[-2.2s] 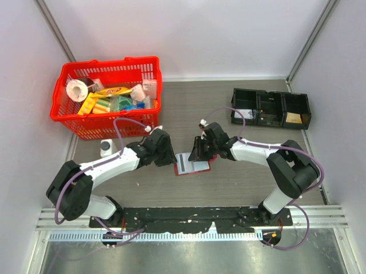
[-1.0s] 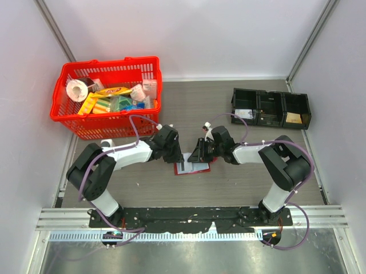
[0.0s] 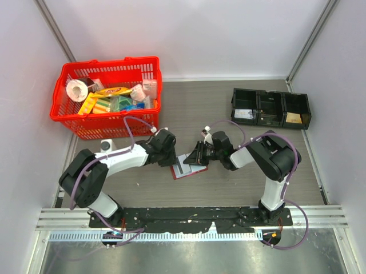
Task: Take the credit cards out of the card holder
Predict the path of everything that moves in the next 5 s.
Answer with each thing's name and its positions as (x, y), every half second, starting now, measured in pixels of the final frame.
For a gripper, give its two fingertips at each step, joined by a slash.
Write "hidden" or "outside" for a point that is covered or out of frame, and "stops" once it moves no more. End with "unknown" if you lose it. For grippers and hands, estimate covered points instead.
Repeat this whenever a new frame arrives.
white credit card: (182, 165) (182, 165) (183, 164) (190, 159) (198, 154) (202, 148) (201, 143) (200, 144) (198, 143) (196, 141) (193, 138)
robot's left gripper: (172, 164)/(177, 163) (172, 164)/(176, 163) (173, 164)/(176, 163) (173, 164)/(176, 163) (170, 164)/(176, 163) (172, 145)/(189, 141) (182, 137)/(198, 128) (194, 140)/(201, 135) (199, 138)/(199, 138) (192, 141)/(192, 141) (189, 130)/(189, 130)
robot's right gripper: (184, 162)/(185, 163) (184, 162)/(185, 163) (187, 162)/(188, 162) (191, 162)/(191, 162) (199, 160)/(199, 160) (208, 145)/(208, 145) (208, 146)/(209, 146) (201, 148)/(201, 148) (199, 151)/(201, 149) (206, 142)/(220, 137) (205, 140)/(210, 143)

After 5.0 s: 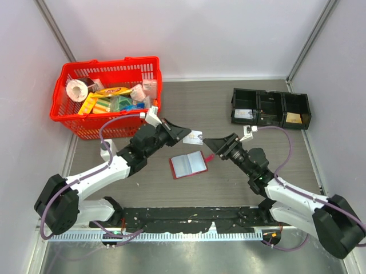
white credit card: (193, 138) (197, 132) (204, 127) (235, 110) (239, 110) (243, 111) stops
robot's left gripper: (189, 129)/(189, 129) (192, 125)/(192, 125) (191, 127)/(194, 124) (175, 133)/(190, 128) (160, 145)/(179, 143) (159, 147)/(178, 146) (159, 151)/(178, 149) (154, 155)/(173, 151) (143, 153)/(162, 146) (141, 155)/(159, 148) (146, 158)/(164, 152)
robot's right gripper: (204, 139)/(208, 142) (203, 136)/(203, 137) (210, 129)/(210, 129) (243, 109)/(243, 109) (255, 108)/(256, 108) (248, 109)/(248, 109) (250, 106)/(256, 110) (213, 118)/(223, 118) (184, 163)/(193, 158) (180, 173)/(188, 166) (180, 172)/(187, 168)

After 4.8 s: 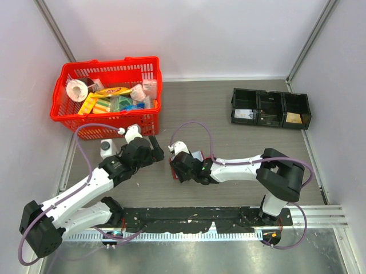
robot's left gripper: (144, 157)/(162, 151) (152, 161)/(169, 156) (164, 162)/(178, 159) (176, 162)/(188, 158) (178, 162)/(190, 158) (177, 163)/(189, 159) (179, 163)/(189, 160) (186, 159)/(193, 157) (184, 163)/(189, 161) (185, 162)/(186, 162) (193, 159)/(197, 158)
robot's right gripper: (179, 174)/(188, 168) (184, 166)/(187, 165) (189, 165)/(191, 164) (190, 165)/(191, 165) (190, 165)/(191, 165) (190, 165)/(191, 165) (189, 165)/(190, 165) (189, 166)/(190, 166) (190, 166)/(193, 166) (193, 159)/(198, 159) (205, 154)/(211, 153)

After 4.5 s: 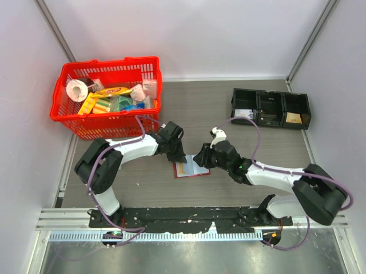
robot's left gripper: (185, 162)/(186, 161) (194, 159)/(198, 158) (202, 162)/(209, 161) (183, 143)/(193, 141) (178, 148)/(185, 148) (175, 157)/(185, 158) (176, 162)/(184, 163) (177, 164)/(182, 164) (179, 164)/(182, 164) stops
robot's right gripper: (194, 158)/(199, 158) (206, 154)/(212, 153) (210, 152)/(216, 151) (200, 161)/(206, 159) (188, 162)/(192, 162) stops

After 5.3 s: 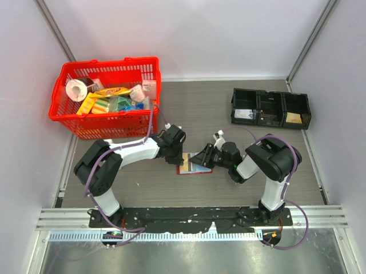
red card holder: (194, 163) (193, 162) (193, 162) (193, 163) (193, 165) (193, 168) (193, 170) (193, 172) (195, 168) (198, 165) (201, 163)
gold credit card: (186, 163) (185, 162) (185, 162) (185, 162) (185, 164) (185, 165) (186, 166) (186, 166) (188, 165) (190, 163) (194, 163)
robot's right gripper: (189, 160)/(191, 161) (188, 160)/(190, 160) (188, 160)/(188, 160) (188, 160)/(189, 161) (189, 165)/(190, 165) (188, 167)/(190, 167) (189, 171)/(190, 171) (191, 171)/(191, 171) (194, 167)/(194, 167) (195, 166)/(195, 166) (202, 164)/(202, 164)

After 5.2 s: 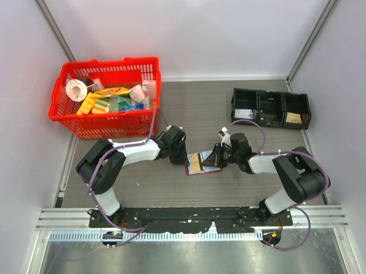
gold credit card: (197, 163) (204, 160) (209, 154) (211, 149) (211, 146) (211, 142) (208, 139) (204, 137) hidden hidden hidden
robot's left gripper: (188, 164)/(188, 164) (184, 163)/(187, 163) (185, 153)/(200, 160) (195, 154)/(206, 168) (208, 149)/(214, 158) (210, 149)/(210, 149) (199, 141)/(199, 141) (195, 135)/(195, 135) (198, 138)/(198, 138) (200, 137)/(200, 137) (202, 137)/(202, 137)
robot's right gripper: (203, 164)/(203, 164) (210, 160)/(210, 160) (214, 155)/(214, 155) (215, 149)/(215, 149) (215, 149)/(215, 149) (214, 140)/(218, 142) (218, 129)/(226, 129) (208, 146)/(216, 141) (201, 145)/(209, 138) (200, 149)/(208, 142) (201, 144)/(205, 140)

